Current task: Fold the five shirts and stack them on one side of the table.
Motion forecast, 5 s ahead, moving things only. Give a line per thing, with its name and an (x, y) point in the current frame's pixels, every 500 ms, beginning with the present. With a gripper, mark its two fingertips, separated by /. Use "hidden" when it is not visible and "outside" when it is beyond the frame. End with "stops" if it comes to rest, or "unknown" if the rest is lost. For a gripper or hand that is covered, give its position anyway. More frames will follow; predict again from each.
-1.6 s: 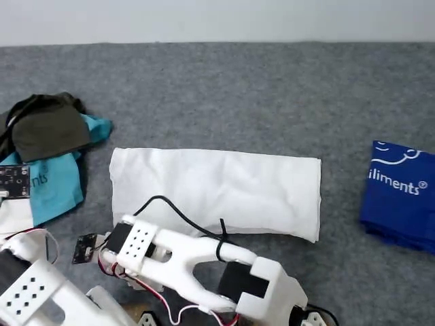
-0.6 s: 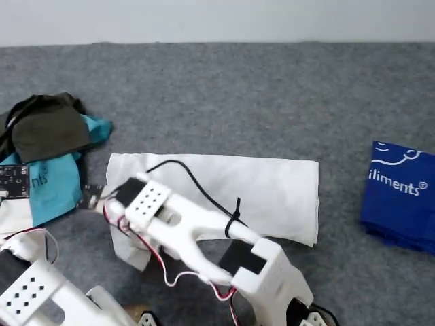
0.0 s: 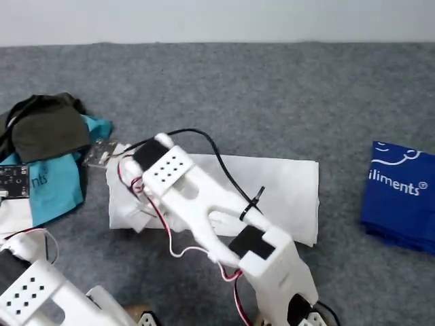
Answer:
right gripper: (148, 208)/(152, 202) (153, 189)/(157, 184) (153, 182)/(156, 176) (148, 179)/(151, 171) (145, 170)/(152, 158) (142, 179)/(152, 162) (150, 179)/(161, 163) (182, 183)/(195, 169) (214, 187)/(230, 174) (260, 186)/(280, 179) (305, 184)/(327, 183)

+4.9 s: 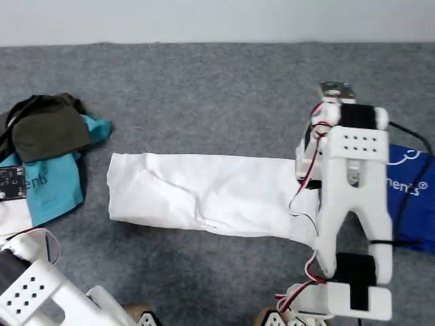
white shirt: (214, 195) (214, 195) (214, 195) (214, 195) (219, 195) (240, 196) (232, 196) (210, 194) (203, 193) stops
right gripper: (306, 183)/(328, 182) (300, 189)/(324, 188) (295, 194)/(320, 195) (295, 195)/(312, 196) (303, 195)/(310, 195) (323, 189)/(330, 189) (288, 174)/(295, 171) (221, 180)/(227, 176) (190, 183)/(195, 178) (182, 182)/(190, 176) (202, 186)/(212, 177)

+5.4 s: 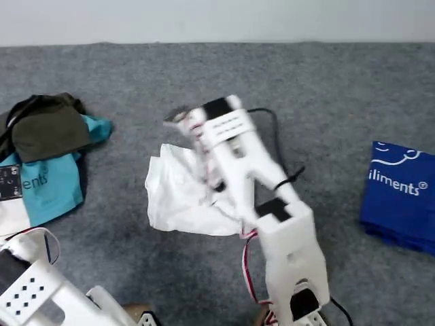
right gripper: (217, 190)/(230, 178) (184, 188)/(195, 173) (160, 200)/(167, 183) (155, 197)/(161, 179) (154, 198)/(161, 180) (153, 204)/(160, 186) (153, 200)/(163, 184) (177, 203)/(190, 189) (206, 206)/(222, 195) (229, 210)/(247, 201) (223, 214)/(245, 206)

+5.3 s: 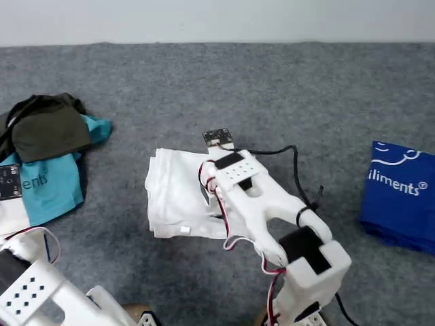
white shirt: (200, 194) (200, 194) (215, 198) (249, 165) (257, 154) (256, 156) stops
right gripper: (220, 217)/(243, 209) (224, 214)/(232, 210) (249, 211)/(257, 206) (288, 163)/(291, 157) (284, 152)/(289, 144) (258, 162)/(269, 155) (231, 173)/(249, 166) (230, 169)/(251, 164) (247, 157)/(271, 161) (256, 157)/(281, 168) (265, 161)/(281, 168)

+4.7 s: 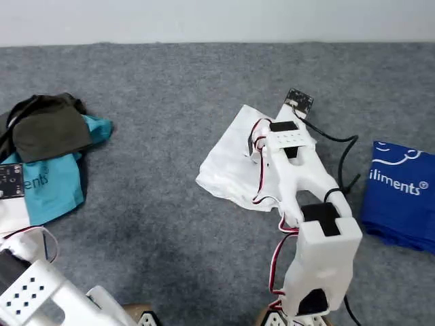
white shirt: (256, 159) (256, 159) (296, 161) (347, 165) (388, 169) (405, 180) (406, 191) stops
right gripper: (257, 160)/(282, 171) (270, 162)/(280, 167) (307, 161)/(314, 164) (350, 159)/(358, 161) (389, 160)/(397, 162) (414, 175)/(421, 178) (419, 193)/(428, 198) (414, 196)/(428, 203) (409, 199)/(427, 208) (405, 201)/(426, 210) (402, 202)/(424, 210)

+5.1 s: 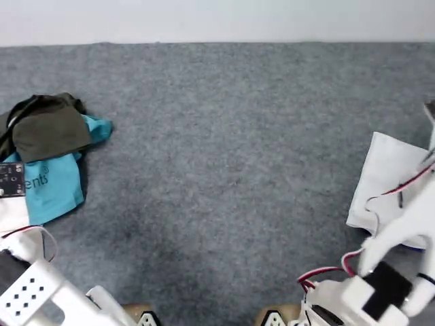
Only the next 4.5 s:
teal shirt: (42, 182) (42, 182) (42, 182) (42, 182) (57, 183) (86, 186) (116, 189) (168, 199) (188, 188) (185, 190)
dark olive shirt: (37, 129) (37, 129) (37, 129) (37, 129) (39, 134) (43, 142) (46, 151) (49, 155) stops
left gripper: (36, 240)/(43, 240) (39, 218)/(50, 220) (46, 196)/(70, 207) (51, 185)/(73, 195) (82, 182)/(100, 191) (137, 184)/(149, 191) (192, 187)/(198, 192) (241, 148)/(246, 154) (243, 104)/(256, 110) (176, 114)/(214, 123)
right gripper: (402, 202)/(423, 210) (376, 184)/(400, 190) (378, 175)/(397, 179) (368, 199)/(381, 203) (363, 215)/(372, 217) (364, 215)/(372, 217) (364, 215)/(372, 217) (362, 220)/(369, 222) (352, 219)/(359, 221) (302, 217)/(309, 215)

